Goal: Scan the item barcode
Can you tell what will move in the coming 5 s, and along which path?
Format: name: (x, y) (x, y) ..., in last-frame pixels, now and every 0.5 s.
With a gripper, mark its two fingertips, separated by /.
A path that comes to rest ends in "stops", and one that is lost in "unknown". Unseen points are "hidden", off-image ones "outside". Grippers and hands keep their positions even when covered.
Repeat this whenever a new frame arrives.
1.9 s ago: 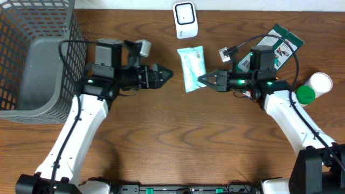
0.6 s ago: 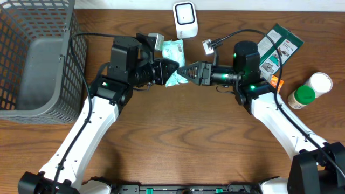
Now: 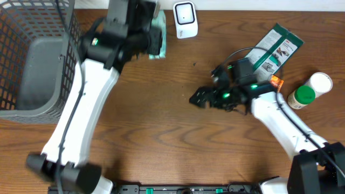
mint green wipes packet: (157, 35) hidden hidden hidden hidden (178, 20) (198, 38) (215, 56) (225, 75) (235, 93) (235, 93)
robot's left gripper: (156, 35)/(158, 36) (166, 17)/(168, 18) (170, 4)/(172, 6) (170, 13)/(170, 14) (169, 13)/(170, 14) (171, 8)/(171, 10) (187, 24)/(189, 25) (224, 84)/(231, 88) (213, 57)/(232, 67) (144, 28)/(168, 32) (138, 28)/(162, 31)
robot's right gripper: (190, 101)/(210, 104) (207, 145)/(233, 139) (222, 146)/(252, 142) (223, 146)/(252, 143) (222, 147)/(252, 143) (222, 147)/(252, 143) (218, 140)/(247, 136) (218, 136)/(248, 133) (218, 135)/(247, 131) (218, 133)/(247, 129) (219, 132)/(249, 129)

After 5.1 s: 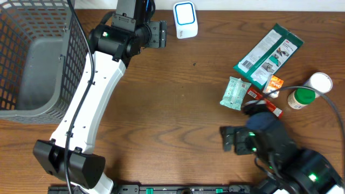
robot's left gripper: (138, 28)/(162, 31) (138, 29)/(162, 31) (138, 29)/(162, 31) (138, 29)/(162, 31) (138, 29)/(162, 31) (131, 34)/(156, 37) (30, 63)/(69, 57) (54, 121)/(84, 113) (57, 106)/(86, 102) (79, 105)/(103, 102) (86, 113)/(108, 109)
robot's right gripper: (223, 127)/(253, 125) (284, 102)/(322, 101) (267, 102)/(301, 102) (248, 110)/(277, 109) stops

